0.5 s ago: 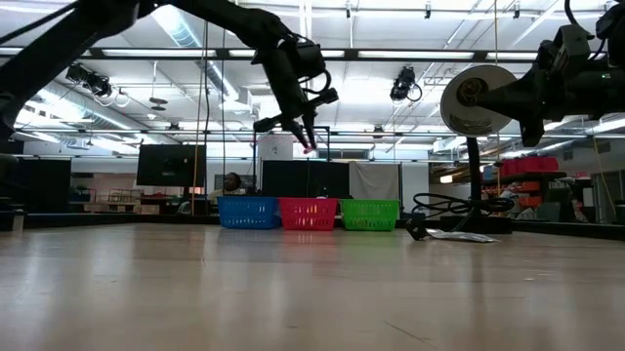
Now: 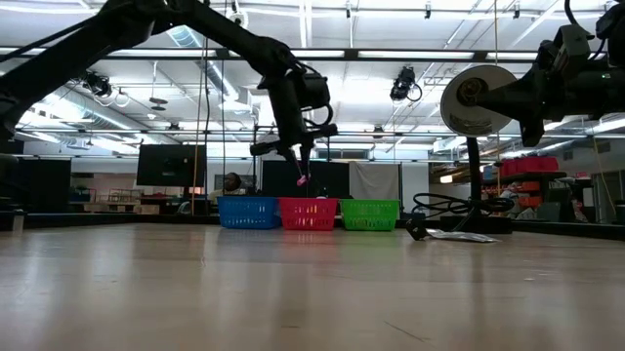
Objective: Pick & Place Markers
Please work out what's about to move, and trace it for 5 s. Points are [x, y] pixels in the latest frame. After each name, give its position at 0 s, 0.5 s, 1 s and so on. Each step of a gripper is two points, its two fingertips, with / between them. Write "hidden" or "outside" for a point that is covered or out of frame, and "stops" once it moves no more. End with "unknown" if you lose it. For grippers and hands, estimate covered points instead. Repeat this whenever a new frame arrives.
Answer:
robot's left gripper: [303, 179]/[305, 178] [301, 201]/[304, 201] [302, 209]/[309, 208] [299, 203]/[319, 199] [305, 171]/[328, 158] [258, 132]/[269, 124] [203, 137]/[209, 127] [177, 149]/[182, 134] [186, 151]/[189, 135] [177, 162]/[178, 146] [178, 134]/[179, 121]

